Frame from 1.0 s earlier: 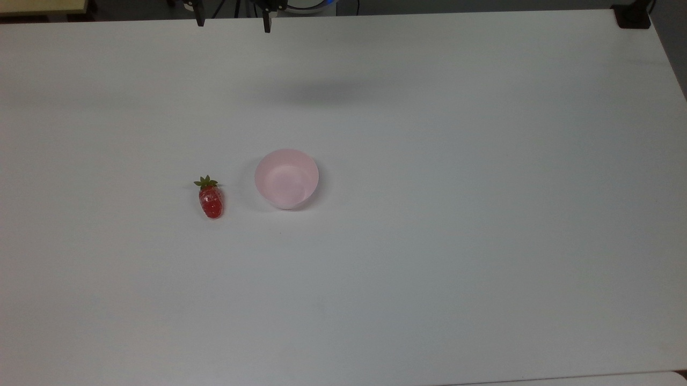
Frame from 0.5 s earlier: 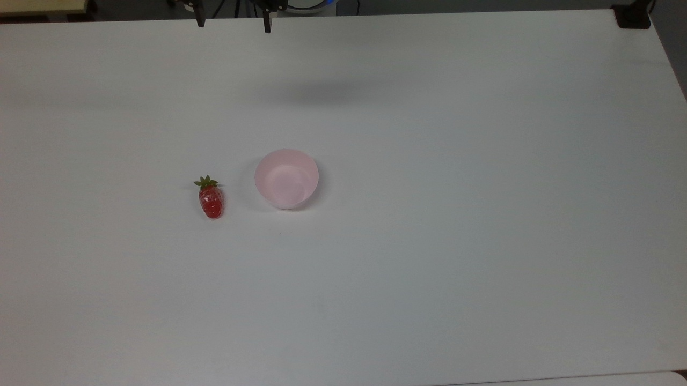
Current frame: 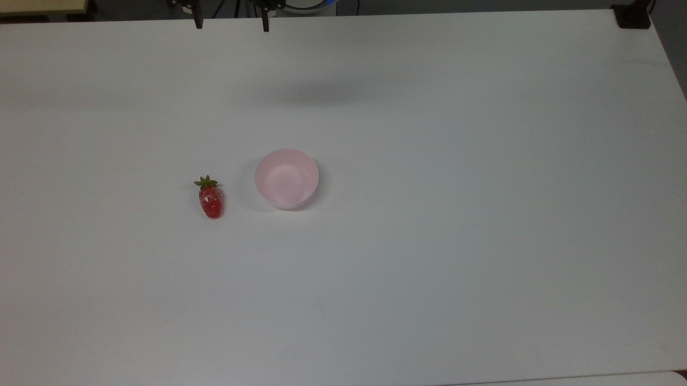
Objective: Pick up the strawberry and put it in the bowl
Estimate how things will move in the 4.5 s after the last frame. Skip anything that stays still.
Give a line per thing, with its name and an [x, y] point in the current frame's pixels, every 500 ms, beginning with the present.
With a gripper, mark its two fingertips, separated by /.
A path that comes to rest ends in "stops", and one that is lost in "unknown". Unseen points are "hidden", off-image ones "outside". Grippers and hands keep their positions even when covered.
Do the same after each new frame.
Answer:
red strawberry: [210, 198] [210, 198] [210, 198] [210, 198] [212, 197] [215, 195] [256, 170] [280, 170] [287, 179] [290, 183]
gripper: [203, 27]/[262, 28] [157, 84]/[215, 79] [149, 174]/[201, 174] [185, 196]/[232, 201] [204, 207]/[235, 211] [207, 208]/[228, 211] [246, 168]/[268, 170] [268, 173]/[296, 176] [251, 137]/[300, 149] [243, 33]/[298, 48]

